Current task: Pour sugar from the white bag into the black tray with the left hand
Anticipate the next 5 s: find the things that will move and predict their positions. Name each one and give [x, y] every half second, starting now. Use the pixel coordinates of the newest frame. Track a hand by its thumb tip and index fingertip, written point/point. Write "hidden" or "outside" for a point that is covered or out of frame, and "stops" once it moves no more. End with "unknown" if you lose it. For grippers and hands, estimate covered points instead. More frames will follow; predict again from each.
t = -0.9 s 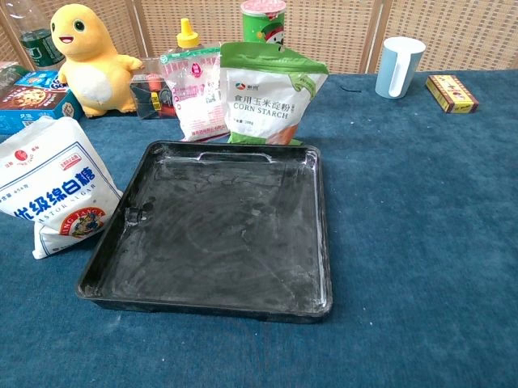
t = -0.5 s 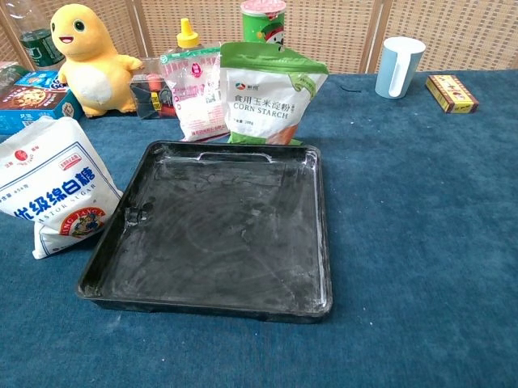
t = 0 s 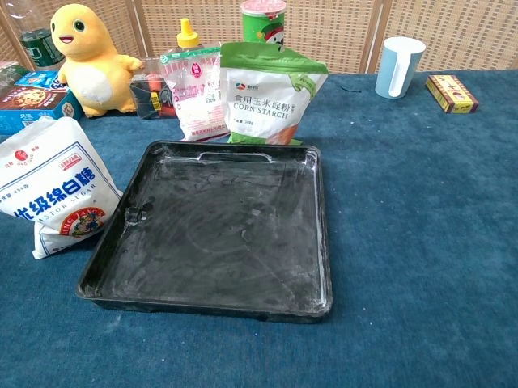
white sugar bag: [57, 186] [57, 186] [58, 185] [66, 179] [72, 170] [61, 160] [60, 133] [96, 128] [112, 145] [125, 143] [121, 149]
left robot hand: outside [28, 248]/[6, 192] [64, 247]/[40, 192] [74, 233]/[58, 186] [76, 216]/[61, 183] [39, 201]/[36, 168] [22, 161]/[34, 127] [50, 129]/[83, 95] [69, 127]/[112, 109] [82, 117]/[127, 106] [77, 120]/[124, 113]

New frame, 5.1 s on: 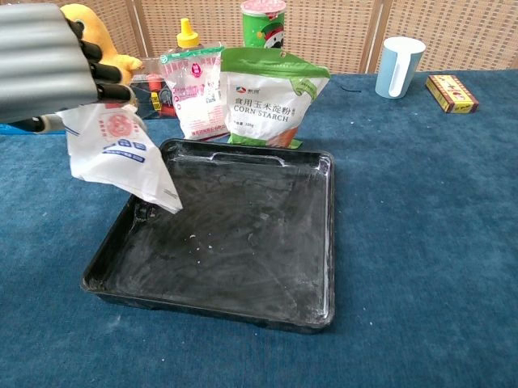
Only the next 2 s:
white sugar bag: [119, 151] [87, 138] [83, 159] [89, 188] [80, 214]
left robot hand: [74, 121]/[123, 115] [46, 143]/[71, 107] [46, 181]/[54, 145] [52, 204]/[71, 157] outside

